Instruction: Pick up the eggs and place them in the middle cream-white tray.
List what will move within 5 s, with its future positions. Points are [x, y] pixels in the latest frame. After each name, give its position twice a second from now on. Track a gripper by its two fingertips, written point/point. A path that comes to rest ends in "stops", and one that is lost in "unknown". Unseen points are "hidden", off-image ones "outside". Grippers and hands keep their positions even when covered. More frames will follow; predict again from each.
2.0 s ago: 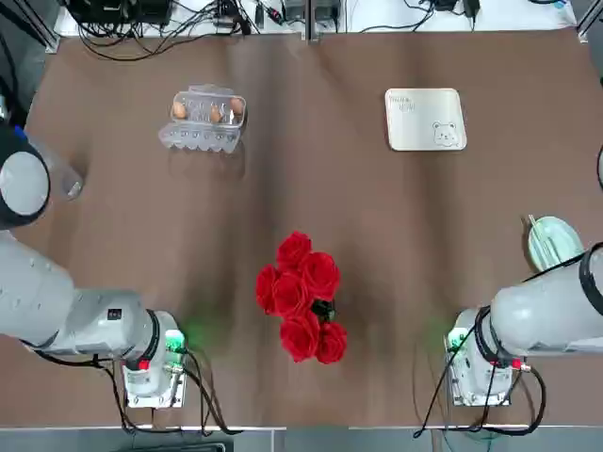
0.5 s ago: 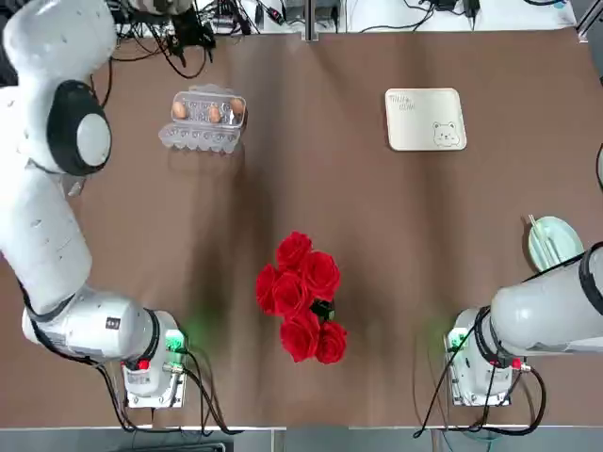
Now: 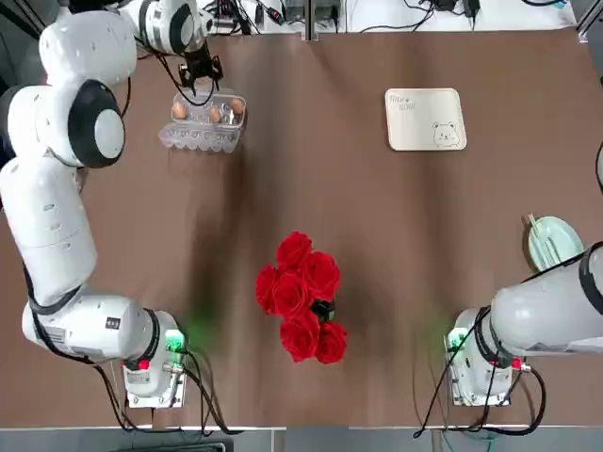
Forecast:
brown egg: [215, 114] [215, 114] [211, 112] [208, 81] [278, 97] [317, 117] [335, 139] [338, 143] stops
left gripper: [195, 95]/[218, 91] [202, 118]/[223, 114] [205, 118]/[218, 115] [203, 86]/[216, 83] [273, 105]/[284, 97] [312, 125]/[323, 115] [330, 146]/[342, 134] [320, 131]/[340, 113] [263, 84]/[287, 66] [212, 73]/[236, 64] [217, 91]/[238, 81]
right gripper: outside outside [491, 10]/[525, 8] [489, 13]/[523, 11] [474, 25]/[505, 23] [455, 38]/[484, 35] [434, 52]/[461, 49] [418, 66]/[443, 62] [384, 92]/[407, 86] [351, 114]/[373, 109] [342, 129]/[363, 124]

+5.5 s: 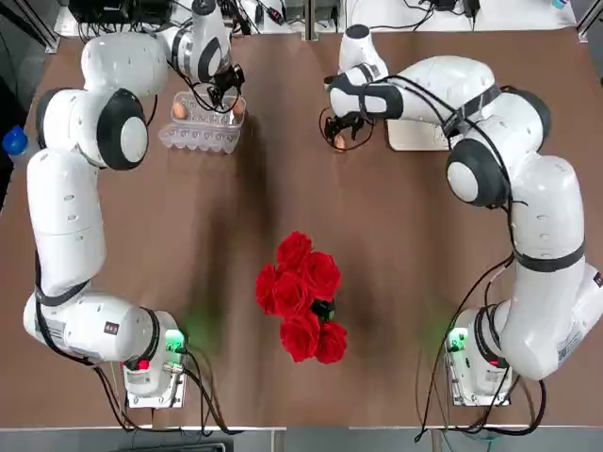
brown egg: [338, 143] [338, 142] [339, 142] [340, 144] [340, 144] [344, 143] [358, 133] [407, 96] [456, 93] [457, 101] [456, 109]
brown egg: [236, 105] [233, 108] [230, 104] [224, 77] [221, 64] [220, 59] [224, 54] [252, 51] [326, 89] [335, 126] [337, 134]
left gripper: [221, 109]/[239, 97] [223, 112]/[238, 103] [223, 109]/[236, 102] [218, 83]/[231, 77] [215, 71]/[229, 65] [214, 67]/[229, 60] [217, 62]/[232, 54] [246, 59]/[260, 49] [320, 97]/[333, 84] [331, 134]/[341, 121] [331, 138]/[343, 126]
right gripper: [333, 143]/[353, 139] [330, 143]/[350, 139] [329, 144]/[348, 140] [332, 147]/[348, 145] [333, 149]/[348, 147] [337, 148]/[352, 146] [351, 138]/[366, 136] [400, 102]/[414, 99] [453, 101]/[466, 98] [450, 108]/[464, 104] [449, 115]/[464, 111]

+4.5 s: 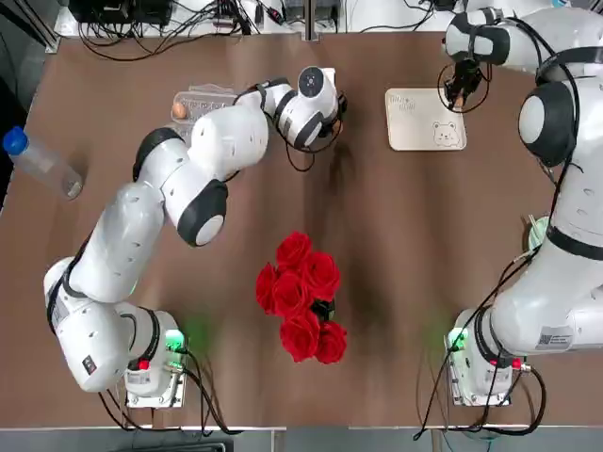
brown egg: [335, 126] [337, 134] [349, 120] [355, 114] [353, 115] [349, 119] [347, 121] [347, 121] [347, 121] [350, 123] [354, 126]
brown egg: [179, 110] [179, 110] [179, 110] [179, 110] [179, 110] [179, 110] [179, 110] [180, 110] [182, 109] [188, 93] [197, 73]
left gripper: [331, 134]/[341, 121] [331, 138]/[343, 126] [324, 125]/[339, 107] [279, 87]/[298, 67] [218, 75]/[238, 55] [178, 90]/[199, 71] [167, 104]/[186, 85] [168, 110]/[185, 94] [174, 113]/[189, 101] [182, 99]/[196, 88] [190, 80]/[204, 70]
right gripper: [450, 108]/[464, 104] [449, 115]/[464, 111] [449, 115]/[464, 111] [446, 111]/[465, 105] [427, 101]/[450, 94] [384, 103]/[407, 97] [351, 113]/[373, 108] [340, 119]/[362, 114] [338, 122]/[359, 118] [341, 125]/[360, 121] [346, 128]/[363, 125]

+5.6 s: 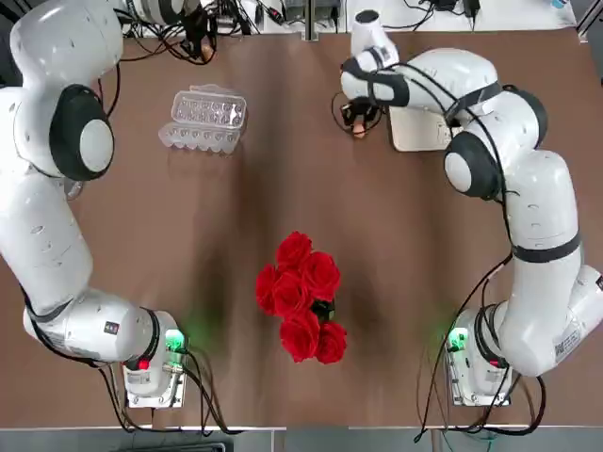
brown egg: [359, 130] [397, 111] [438, 107] [438, 110] [432, 104] [429, 108] [428, 111] [429, 111] [435, 111] stops
brown egg: [206, 50] [229, 53] [260, 67] [293, 77] [324, 110] [333, 126] [338, 135] stops
left gripper: [200, 57]/[214, 48] [223, 61]/[237, 51] [253, 74]/[266, 64] [287, 87]/[299, 73] [319, 119]/[330, 105] [328, 134]/[339, 122] [330, 141]/[341, 125] [327, 137]/[341, 116] [306, 107]/[322, 83] [280, 70]/[299, 44] outside
right gripper: [351, 132]/[367, 129] [389, 114]/[404, 111] [430, 111]/[445, 106] [430, 115]/[445, 109] [425, 106]/[440, 102] [421, 110]/[437, 106] [418, 111]/[437, 106] [405, 103]/[428, 96] [389, 104]/[413, 96] [373, 114]/[396, 105] [346, 116]/[369, 108]

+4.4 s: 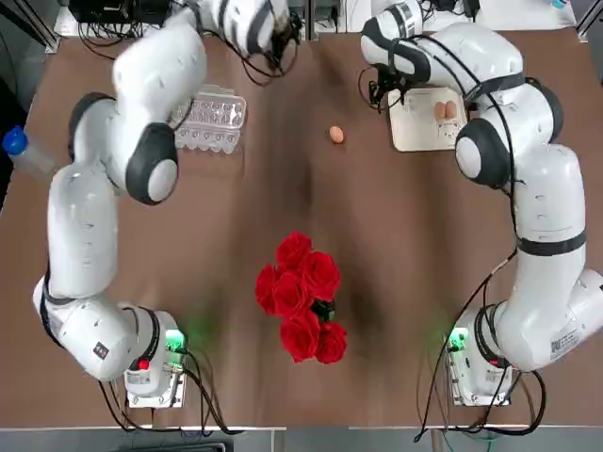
right gripper: [379, 113]/[402, 105] [348, 116]/[370, 108] [341, 116]/[365, 108] [334, 119]/[355, 105] [329, 128]/[348, 120] [331, 139]/[348, 132] [332, 141]/[349, 132] [331, 137]/[348, 129] stops

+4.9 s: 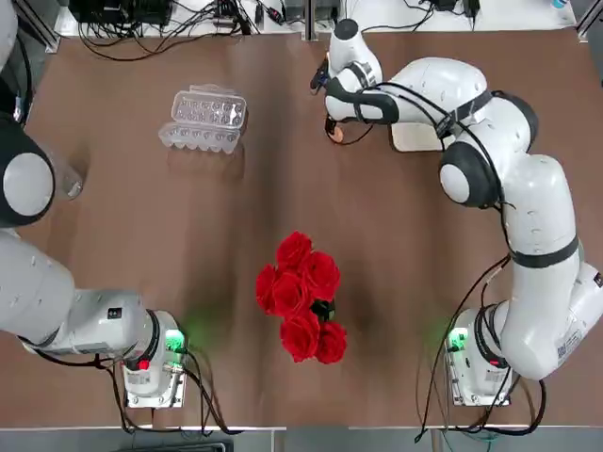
brown egg: [337, 135] [337, 135] [338, 134] [338, 133] [343, 127] [370, 109] [395, 99] [405, 105] [410, 110] stops
right gripper: [331, 134]/[348, 125] [329, 140]/[347, 132] [331, 144]/[348, 133] [332, 142]/[346, 132] [337, 134]/[351, 125] [363, 114]/[377, 106] [388, 104]/[402, 95] [398, 110]/[412, 101] [403, 115]/[417, 106] [405, 118]/[419, 109] [405, 119]/[421, 108]

